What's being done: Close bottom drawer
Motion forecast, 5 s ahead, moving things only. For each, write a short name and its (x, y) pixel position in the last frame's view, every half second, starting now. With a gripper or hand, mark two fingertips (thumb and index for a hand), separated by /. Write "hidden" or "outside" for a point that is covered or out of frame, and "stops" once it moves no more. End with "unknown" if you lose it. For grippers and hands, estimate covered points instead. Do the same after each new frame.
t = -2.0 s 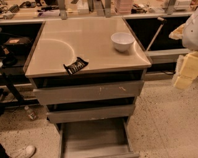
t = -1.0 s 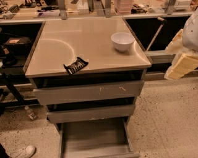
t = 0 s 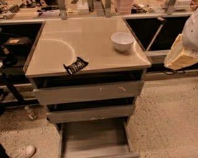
robot gripper with yellow padded fingers: (165, 63)/(166, 66) (165, 85)/(166, 88) (164, 104)/(165, 107) (161, 119)/(162, 123) (153, 134)/(155, 137) (146, 146)/(147, 149) (138, 157)/(139, 157) (136, 157)/(137, 157) outside outside outside

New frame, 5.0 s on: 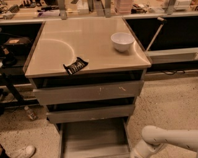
gray bottom drawer: (96, 142) (96, 142) (96, 142) (96, 142) (96, 142) (96, 142) (96, 142) (95, 141) (95, 139) (95, 137) (94, 134)
black VR controller: hidden hidden hidden hidden hidden hidden (0, 144) (0, 138) (0, 128) (0, 123) hidden
robot gripper with yellow padded fingers: outside outside outside outside outside outside outside outside outside (118, 156)/(119, 157) (116, 151)/(117, 154)
human hand: outside outside outside outside outside outside (0, 145)/(2, 140) (0, 137)/(3, 131) (0, 128)/(5, 123) (0, 125)/(4, 119) (0, 133)/(1, 128)

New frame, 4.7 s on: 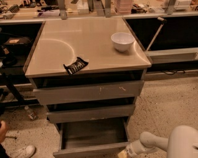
gray bottom drawer: (95, 136) (94, 134) (94, 133) (94, 133) (94, 133) (94, 131) (93, 128) (93, 126) (93, 124) (93, 123) (93, 122)
black VR controller: (0, 125) hidden hidden (1, 135) (4, 131) (5, 118) (2, 126) (0, 132) (1, 125) (3, 120) hidden
robot gripper with yellow padded fingers: (118, 155)/(119, 157) (115, 150)/(116, 153) (115, 146)/(116, 149) (117, 144)/(117, 147) (116, 143)/(117, 147) (115, 142)/(116, 145) (113, 140)/(113, 143) (111, 138)/(112, 141) (109, 135)/(110, 138) (106, 130)/(107, 133) (108, 129)/(108, 132)
human hand: (0, 127)/(2, 121) (0, 136)/(1, 131) (0, 138)/(2, 133) (1, 134)/(6, 131) (6, 128)/(14, 126) (7, 115)/(15, 113) (4, 124)/(9, 122) (0, 131)/(5, 128) (2, 123)/(10, 120) (5, 117)/(13, 116) outside

